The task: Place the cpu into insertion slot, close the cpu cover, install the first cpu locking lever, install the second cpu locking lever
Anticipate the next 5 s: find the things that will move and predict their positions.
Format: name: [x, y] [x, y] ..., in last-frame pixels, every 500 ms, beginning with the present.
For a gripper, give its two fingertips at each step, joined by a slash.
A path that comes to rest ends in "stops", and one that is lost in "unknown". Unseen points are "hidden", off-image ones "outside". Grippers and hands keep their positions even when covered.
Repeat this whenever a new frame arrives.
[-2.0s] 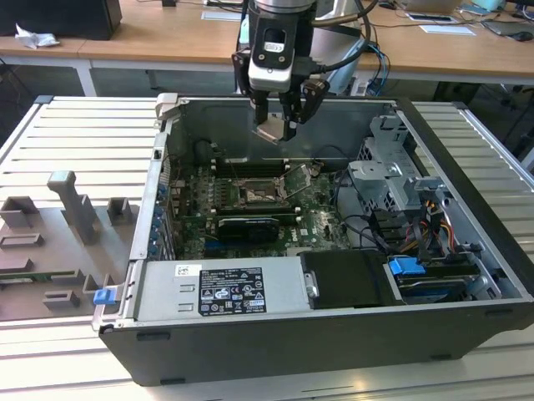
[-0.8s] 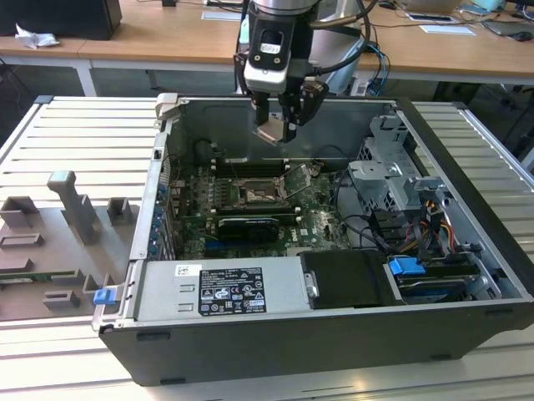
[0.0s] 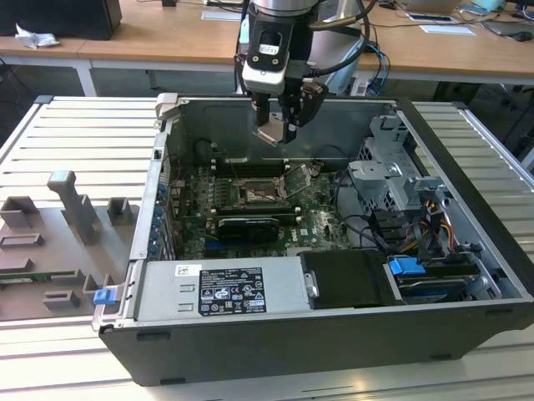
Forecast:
square silver CPU chip: [272, 131] [272, 132] [273, 134] [273, 135] [272, 137] [272, 138] stops
gripper: [287, 144]/[265, 130] [287, 145]/[265, 131] [287, 146]/[266, 132] [287, 148]/[267, 132] [286, 150]/[268, 134] [285, 152]/[268, 136] stops

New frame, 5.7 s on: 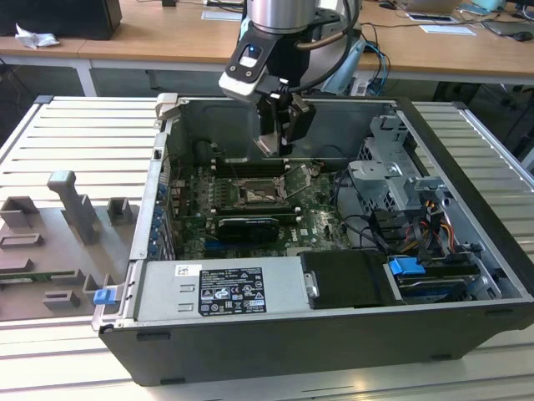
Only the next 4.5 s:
square silver CPU chip: [272, 143] [272, 144] [272, 146] [271, 147] [271, 148] [271, 151] [270, 155] [270, 158] [270, 161] [270, 163]
gripper: [284, 157]/[269, 140] [283, 158]/[269, 141] [283, 159]/[269, 141] [282, 159]/[269, 142] [282, 161]/[269, 144] [280, 165]/[269, 147] [278, 170]/[270, 151] [277, 173]/[271, 154] [275, 175]/[271, 156] [275, 178]/[271, 159]

